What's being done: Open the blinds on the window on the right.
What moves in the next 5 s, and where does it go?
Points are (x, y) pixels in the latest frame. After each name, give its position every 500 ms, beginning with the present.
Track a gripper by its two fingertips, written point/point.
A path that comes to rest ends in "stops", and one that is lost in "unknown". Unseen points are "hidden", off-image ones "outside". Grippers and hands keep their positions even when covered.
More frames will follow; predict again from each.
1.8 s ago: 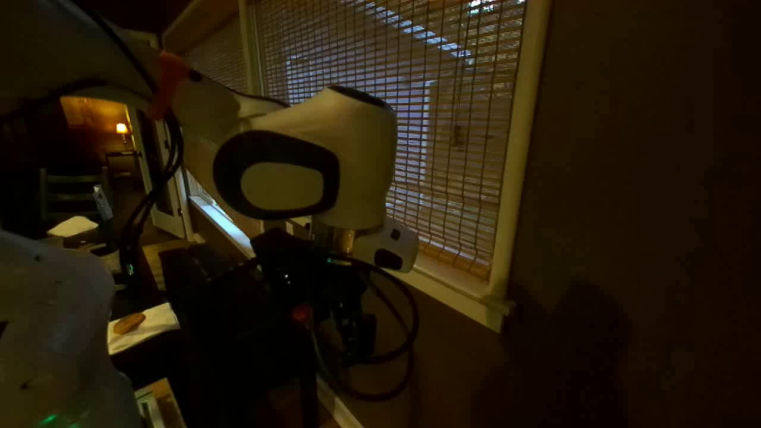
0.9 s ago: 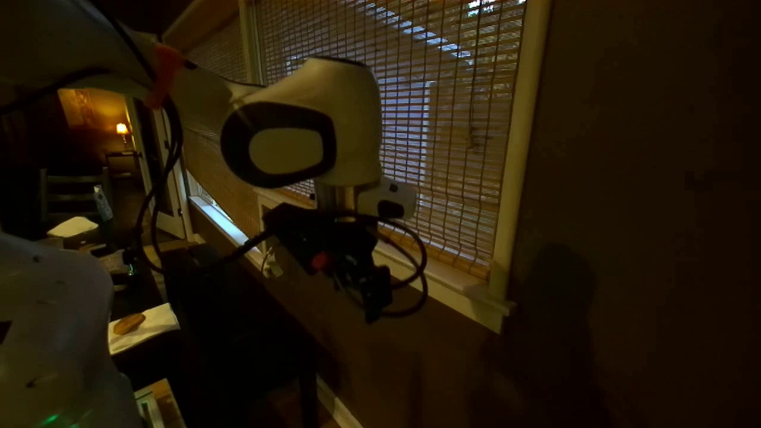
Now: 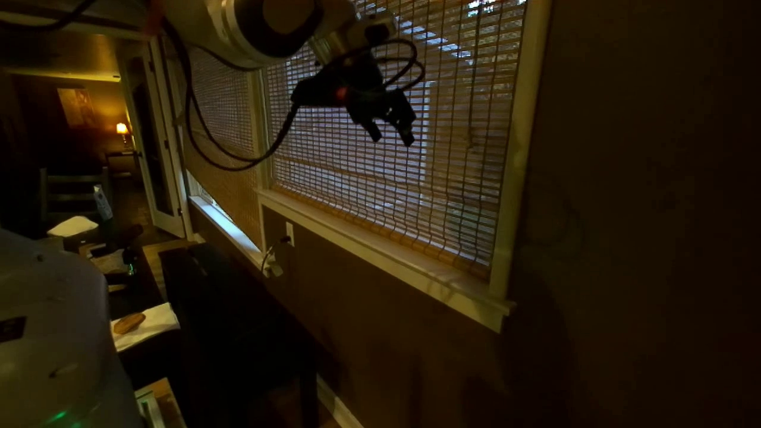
pull cord with wooden tassels: (473, 80) (476, 80) (466, 78) (470, 79) (471, 79) (467, 79) (469, 80) (466, 81) (459, 81) stops
gripper: (411, 141)/(381, 138) (422, 121)/(392, 119) (430, 106)/(399, 106) (458, 74)/(426, 79) (479, 68)/(446, 73) (478, 76)/(461, 79) (471, 79)/(470, 80) (465, 104)/(463, 104) (456, 150)/(455, 150) (454, 149)/(452, 150) (450, 134)/(448, 134)

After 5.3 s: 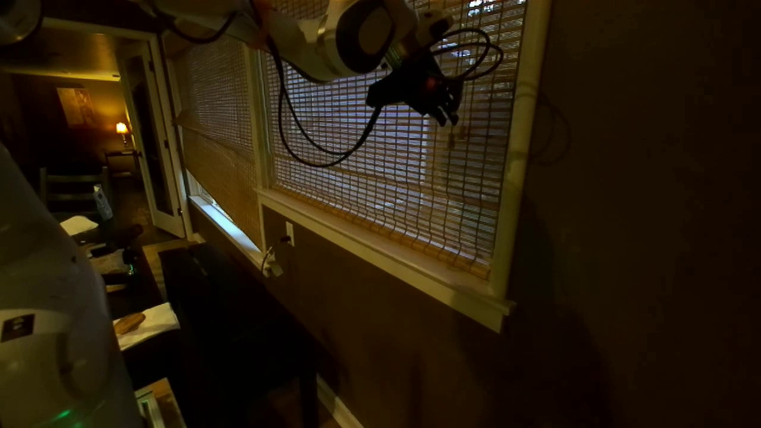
bamboo window blind: (391, 119) (391, 119) (391, 119) (391, 119) (391, 119) (391, 119) (391, 118) (391, 117) (391, 116) (391, 109) (390, 100)
pull cord with wooden tassels: (460, 80) (467, 80) (468, 80) (468, 80) (468, 80) (464, 82) (456, 84) (449, 86) (442, 88) (440, 99) (441, 114)
gripper: (456, 122)/(445, 124) (465, 90)/(436, 96) (477, 64)/(445, 74) (476, 70)/(462, 74) (473, 72)/(472, 72) (468, 82)/(467, 82) (453, 113)/(452, 113) (441, 119)/(440, 120) (433, 135)/(431, 135) (435, 176)/(433, 176) (429, 209)/(428, 209)

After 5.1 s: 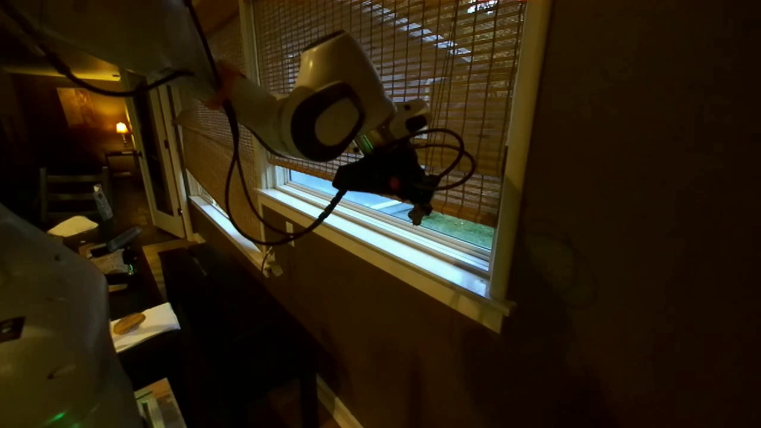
bamboo window blind: (390, 99) (390, 93) (390, 88) (389, 84) (389, 78) (388, 72) stops
pull cord with wooden tassels: (441, 117) (438, 125) (439, 133) (440, 141) (440, 149) (436, 158) (435, 162) (438, 157) (441, 151) stops
gripper: (428, 213)/(426, 213) (422, 234)/(421, 234) (423, 233)/(422, 232) (430, 253)/(429, 253) (427, 278)/(426, 278) (422, 299)/(421, 298) (416, 307)/(415, 306) (417, 309)/(416, 308) (421, 277)/(414, 274) (422, 237)/(398, 231) (382, 170)/(353, 167)

